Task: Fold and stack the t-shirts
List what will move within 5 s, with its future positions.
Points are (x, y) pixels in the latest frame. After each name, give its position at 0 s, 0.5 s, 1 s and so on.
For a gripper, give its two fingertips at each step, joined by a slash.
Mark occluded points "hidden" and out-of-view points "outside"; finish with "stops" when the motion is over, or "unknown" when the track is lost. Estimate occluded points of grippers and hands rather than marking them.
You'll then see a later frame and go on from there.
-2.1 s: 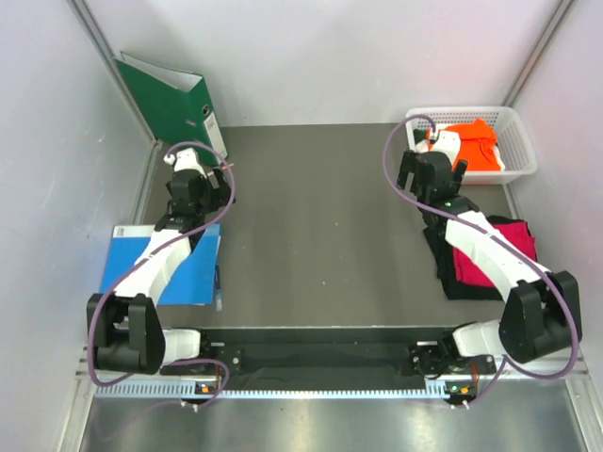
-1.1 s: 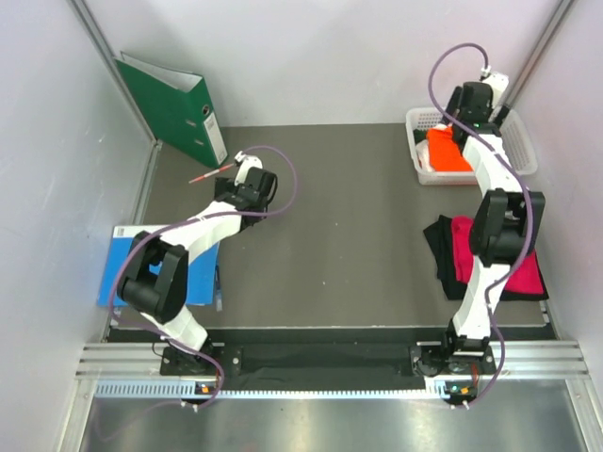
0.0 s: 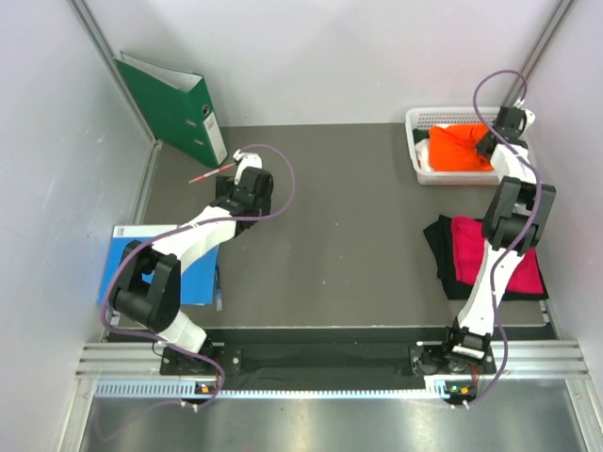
orange t-shirt: (464, 148) (460, 123) (426, 121) (350, 186) (322, 209) (325, 212) (325, 212) (307, 199) (315, 202) (327, 208) (337, 213)
robot's left gripper: (224, 203)/(256, 204) (224, 205)/(255, 205) (224, 206)/(256, 205) (228, 204)/(260, 202) (230, 205)/(262, 203) (265, 222)/(293, 218) (301, 221)/(308, 220) (287, 180)/(287, 180) (275, 105)/(275, 105) (332, 233)/(352, 242) (310, 214)/(336, 222)
robot's right gripper: (481, 151)/(481, 151) (485, 95)/(485, 95) (432, 78)/(432, 78) (341, 155)/(341, 155) (305, 221)/(311, 219) (323, 201)/(349, 197) (336, 193)/(363, 192) (353, 197)/(380, 198) (358, 200)/(383, 202) (381, 202)/(406, 207) (377, 204)/(402, 209)

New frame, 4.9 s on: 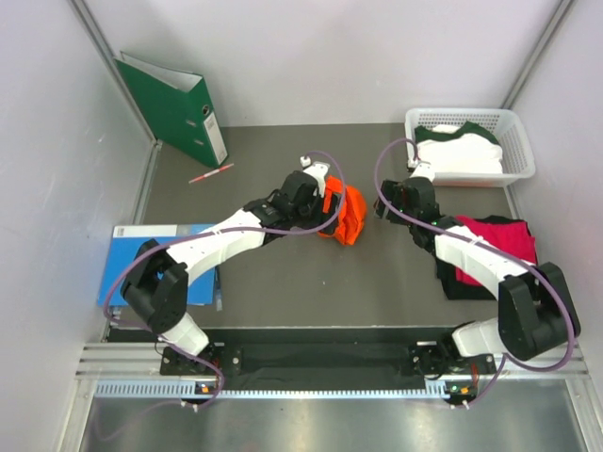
orange t-shirt: (337, 213) (333, 208) (323, 197) (274, 152) (354, 176) (278, 202) (267, 233) (265, 239) (265, 239) (281, 224) (308, 208)
robot's left gripper: (310, 216)/(337, 224) (317, 216)/(328, 219) (296, 189)/(296, 189) (313, 74)/(313, 74) (380, 110)/(380, 110) (215, 143)/(215, 143) (213, 211)/(213, 211) (209, 218)/(209, 218) (210, 221)/(210, 221) (204, 221)/(204, 221) (195, 214)/(195, 214)
robot's right gripper: (377, 204)/(403, 208) (376, 206)/(401, 211) (378, 208)/(403, 213) (408, 195)/(434, 204) (418, 204)/(443, 215) (407, 209)/(430, 219) (347, 220)/(373, 222) (303, 234)/(325, 234) (288, 251)/(292, 252) (306, 217)/(306, 217) (387, 139)/(387, 139)

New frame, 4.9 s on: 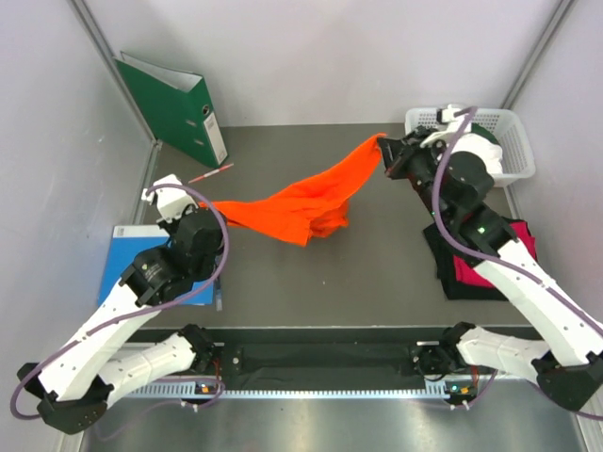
orange t-shirt: (304, 203) (322, 227) (322, 240) (320, 246) (320, 245) (320, 244) (319, 243) (315, 243) (292, 248) (285, 249) (287, 247)
robot's left gripper: (195, 213)/(195, 213) (178, 236)/(214, 219) (215, 225)/(251, 218) (227, 235)/(259, 227) (247, 235)/(271, 227) (253, 237)/(273, 231) (267, 248)/(270, 247) (249, 214)/(249, 214) (195, 219)/(195, 219) (181, 215)/(181, 215) (171, 211)/(171, 211)
robot's right gripper: (380, 137)/(380, 137) (381, 148)/(381, 148) (286, 196)/(286, 196) (282, 232)/(307, 220) (320, 197)/(348, 192) (326, 200)/(353, 196) (329, 201)/(356, 199) (339, 205)/(366, 205) (335, 222)/(358, 224) (342, 219)/(342, 219) (377, 219)/(377, 219)

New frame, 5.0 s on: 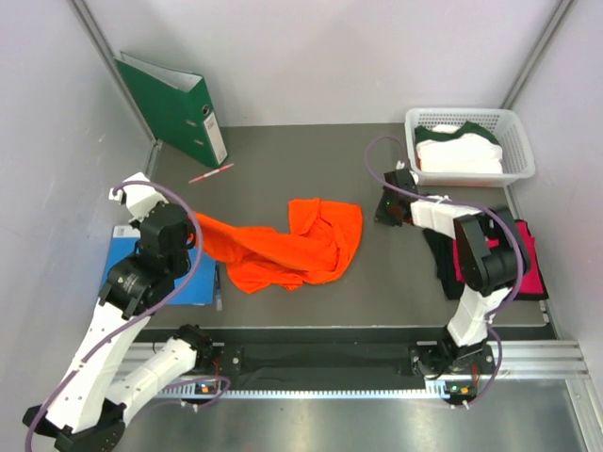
robot's left gripper: (171, 211)/(171, 211) (173, 212)/(173, 212) (180, 214)/(180, 214) (182, 214)/(182, 214) (187, 212)/(187, 212) (192, 213)/(192, 213) (195, 216)/(195, 216) (196, 217)/(196, 217) (197, 219)/(197, 219) stops
robot's right gripper: (377, 219)/(377, 219) (367, 203)/(367, 203) (328, 210)/(328, 210) (339, 208)/(339, 208) (402, 211)/(402, 211) (349, 194)/(380, 193) (315, 204)/(338, 210) (311, 206)/(327, 213) (315, 210)/(332, 217) (314, 208)/(329, 214) (321, 210)/(321, 210)

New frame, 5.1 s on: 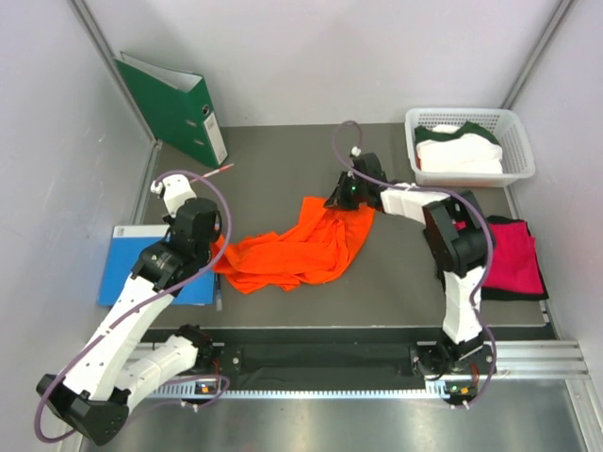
orange t-shirt: (296, 248) (300, 224) (301, 211) (305, 215) (309, 229) (317, 248) (314, 227) (306, 186) (301, 166) (298, 194) (294, 250)
robot's left gripper: (199, 220)/(199, 220) (195, 201)/(195, 201) (178, 165)/(178, 165) (136, 147)/(136, 147) (130, 130)/(130, 130) (240, 117)/(240, 117) (232, 137)/(232, 137) (208, 117)/(208, 117) (104, 76)/(104, 76) (80, 93)/(80, 93) (234, 139)/(234, 139)
robot's right gripper: (326, 204)/(326, 204) (370, 143)/(370, 143) (433, 137)/(433, 137) (480, 159)/(480, 159) (496, 162)/(496, 162) (412, 160)/(412, 160) (391, 154)/(391, 154) (407, 135)/(407, 135) (481, 94)/(481, 94) (505, 119)/(505, 119) (402, 160)/(402, 160)

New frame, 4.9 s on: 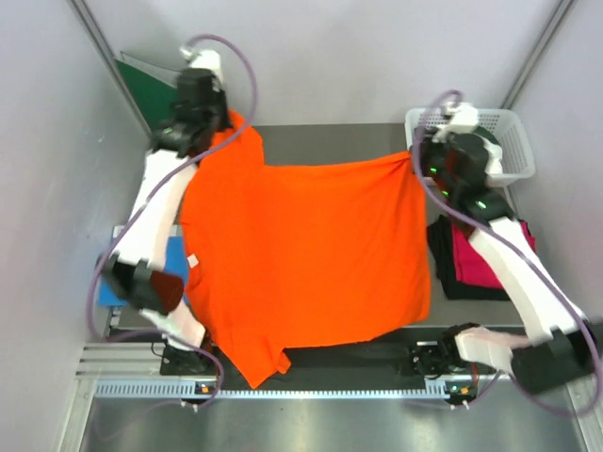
orange t-shirt: (292, 250) (305, 250) (309, 241) (310, 250) (310, 255) (310, 258) stops
robot's left gripper: (218, 112)/(218, 112) (241, 162)/(241, 162) (237, 146)/(237, 146) (232, 175)/(232, 175) (228, 198)/(228, 198) (219, 212)/(219, 212) (226, 240)/(226, 240) (214, 262)/(243, 260) (227, 228)/(257, 226) (257, 216)/(257, 216) (259, 227)/(259, 227)
robot's right gripper: (414, 146)/(414, 146) (390, 171)/(390, 171) (394, 157)/(394, 157) (394, 181)/(394, 181) (399, 184)/(399, 184) (401, 188)/(401, 188) (392, 198)/(415, 202) (391, 197)/(420, 203) (391, 193)/(420, 199) (391, 196)/(419, 202) (390, 198)/(419, 204)

